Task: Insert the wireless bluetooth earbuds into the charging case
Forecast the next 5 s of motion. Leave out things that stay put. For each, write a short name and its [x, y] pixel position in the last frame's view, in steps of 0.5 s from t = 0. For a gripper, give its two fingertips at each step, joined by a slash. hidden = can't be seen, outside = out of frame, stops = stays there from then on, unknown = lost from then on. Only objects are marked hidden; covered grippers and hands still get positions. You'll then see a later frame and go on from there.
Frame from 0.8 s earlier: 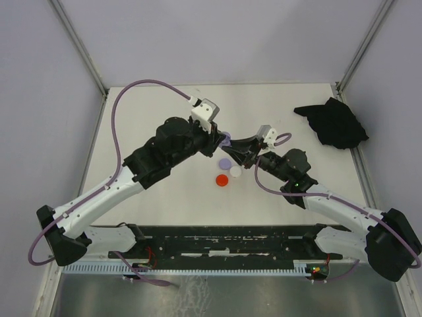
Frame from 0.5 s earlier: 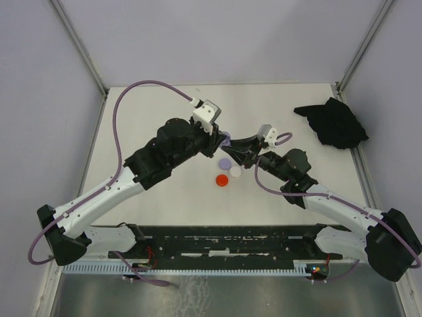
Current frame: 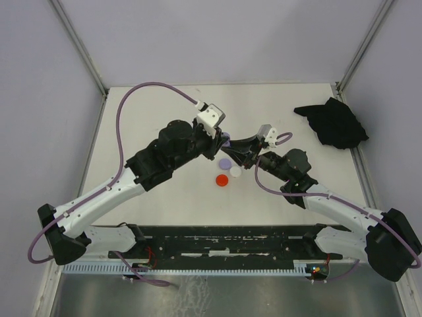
purple round charging case: [225, 140] [225, 140] [225, 139] [225, 137] [222, 137] [219, 141] [221, 146] [236, 158] [246, 173] [242, 176] [243, 175]
robot's left gripper: [225, 135]/[227, 137] [225, 136]/[228, 139] [224, 136]/[231, 144] [207, 124]/[220, 135] [212, 127]/[221, 136] [219, 130]/[223, 139] [218, 138]/[220, 149] [189, 144]/[203, 146] [162, 162]/[180, 159] [149, 160]/[171, 156] [139, 162]/[160, 157]
robot's right gripper: [222, 146]/[224, 142] [222, 147]/[224, 143] [222, 147]/[224, 143] [224, 143]/[227, 139] [221, 143]/[223, 138] [220, 144]/[221, 140] [220, 150]/[221, 147] [244, 159]/[246, 157] [248, 178]/[252, 178] [240, 173]/[246, 176] [257, 169]/[276, 174]

